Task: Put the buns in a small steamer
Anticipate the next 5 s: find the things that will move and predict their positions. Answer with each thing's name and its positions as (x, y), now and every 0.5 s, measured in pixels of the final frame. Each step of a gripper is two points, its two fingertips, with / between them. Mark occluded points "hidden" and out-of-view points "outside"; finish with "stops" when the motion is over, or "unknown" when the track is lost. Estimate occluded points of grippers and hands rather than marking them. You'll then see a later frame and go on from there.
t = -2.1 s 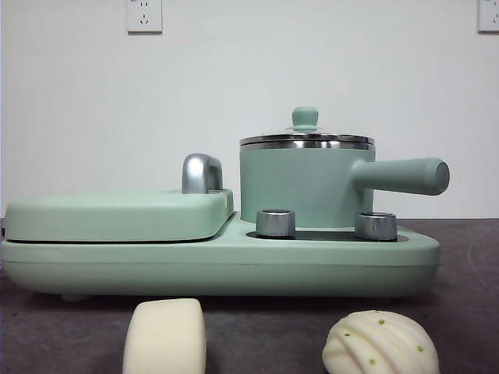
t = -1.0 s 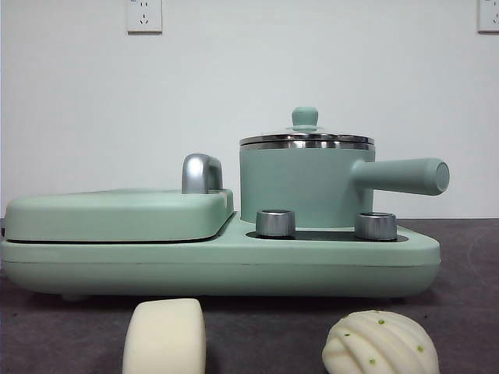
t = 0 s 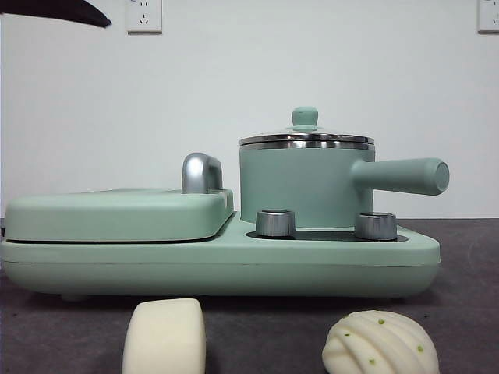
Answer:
glass lid with green knob: (306, 132) (306, 132) (306, 132) (306, 132) (306, 132) (306, 132) (292, 113) (234, 80) hidden hidden hidden
left gripper: (110, 24)/(136, 0) (178, 51)/(215, 6) (237, 93)/(279, 54) (274, 113)/(322, 87) (289, 122)/(327, 110) (295, 126)/(320, 123) (282, 104)/(303, 102) (225, 69)/(244, 68) (171, 59)/(190, 59) (138, 63)/(159, 63) (134, 64)/(155, 64)
right gripper: outside outside outside outside outside outside outside (285, 0)/(335, 68) (220, 118)/(300, 156) (105, 325)/(237, 312) (143, 331)/(200, 320)

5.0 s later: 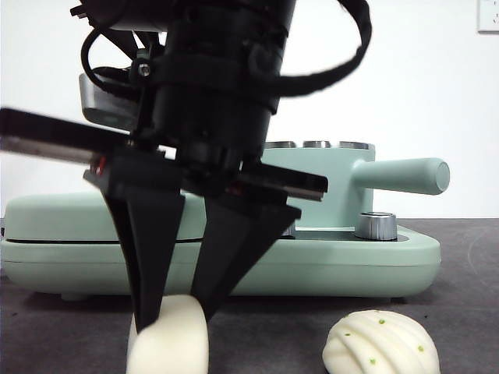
plain rectangular bun: (168, 341) (247, 102) (294, 140) hidden hidden hidden hidden hidden hidden hidden hidden
swirled bun with green flecks: (380, 349) (380, 349) (380, 349) (380, 349) (380, 349) (380, 349) (380, 349) (376, 351) (366, 283) (354, 202) (341, 151)
right gripper: (145, 331)/(198, 319) (233, 86)/(265, 86) (283, 134)/(306, 131) (278, 163)/(318, 159) (254, 94)/(313, 106) (294, 23)/(357, 57) (357, 172)/(432, 190) (340, 339)/(410, 316) (342, 283)/(386, 264) (337, 195)/(365, 186) (329, 148)/(344, 142)

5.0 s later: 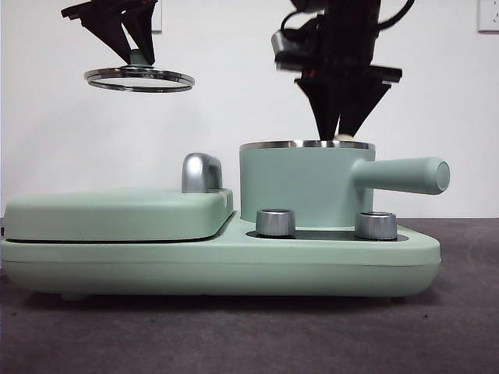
glass lid with green knob: (140, 75) (140, 75) (144, 74) (171, 71) (231, 61) (285, 64) (306, 95) (307, 125) (306, 125) (310, 130) (308, 132)
left gripper: (131, 65)/(152, 65) (131, 65)/(152, 65) (136, 64)/(157, 64) (162, 60)/(183, 59) (219, 47)/(242, 46) (270, 48)/(297, 46) (291, 81)/(319, 80) (294, 114)/(320, 111) (294, 115)/(319, 113) (297, 124)/(322, 122) (290, 129)/(325, 125)
right gripper: (328, 146)/(343, 140) (317, 160)/(348, 157) (310, 103)/(351, 106) (303, 41)/(355, 51) outside outside outside outside outside outside outside

